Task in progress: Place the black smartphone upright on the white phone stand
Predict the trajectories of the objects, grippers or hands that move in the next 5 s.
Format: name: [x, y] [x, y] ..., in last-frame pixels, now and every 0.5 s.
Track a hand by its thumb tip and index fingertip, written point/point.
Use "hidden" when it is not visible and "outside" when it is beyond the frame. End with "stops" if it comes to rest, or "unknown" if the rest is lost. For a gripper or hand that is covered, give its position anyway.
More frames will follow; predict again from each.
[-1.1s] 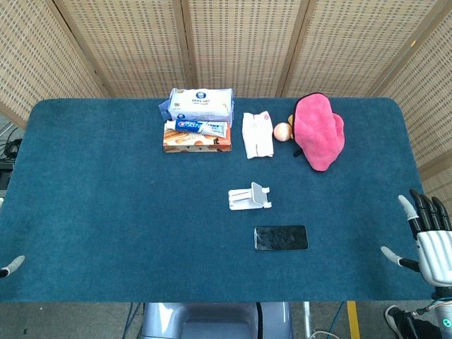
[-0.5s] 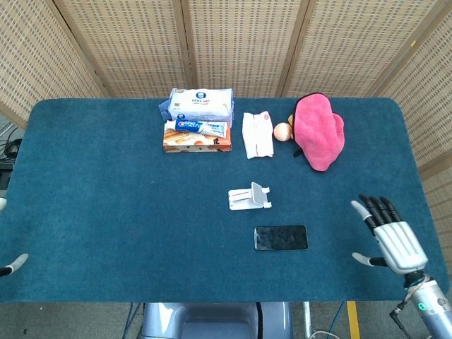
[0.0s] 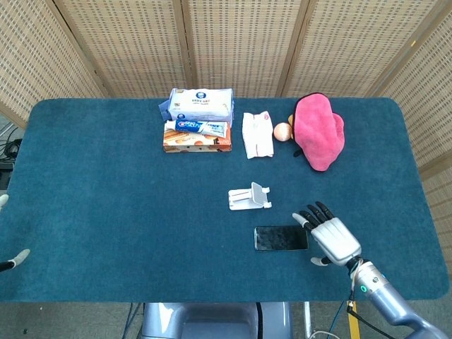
black smartphone: [281, 238] [281, 238] [281, 238] [281, 238] [280, 238] [278, 239] [278, 229] [282, 200] [274, 179] [256, 183] [254, 184]
left robot hand: [29, 251]/[7, 196] [27, 250]/[6, 195] [28, 250]/[7, 195] [28, 249]/[7, 194] [29, 249]/[8, 194] [29, 249]/[9, 194] [29, 250]/[9, 195] [28, 248]/[8, 193] [29, 244]/[8, 189] [31, 241]/[11, 187] [32, 241]/[14, 187]
right robot hand: [311, 260]/[293, 215] [285, 259]/[268, 219] [277, 255]/[263, 218] [273, 254]/[261, 219] [271, 254]/[260, 220] [269, 255]/[259, 223] [268, 244]/[259, 210] [271, 213]/[268, 179] [267, 192]/[265, 157] [251, 198]/[246, 164] [250, 199]/[244, 166]

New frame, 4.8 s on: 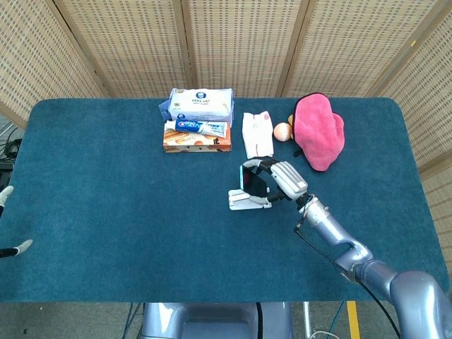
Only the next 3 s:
right robot hand: [250, 198]/[244, 165] [249, 200]/[244, 167] [251, 198]/[246, 167] [252, 201]/[247, 169] [253, 202]/[247, 167] [261, 198]/[254, 159] [291, 212]/[288, 164]

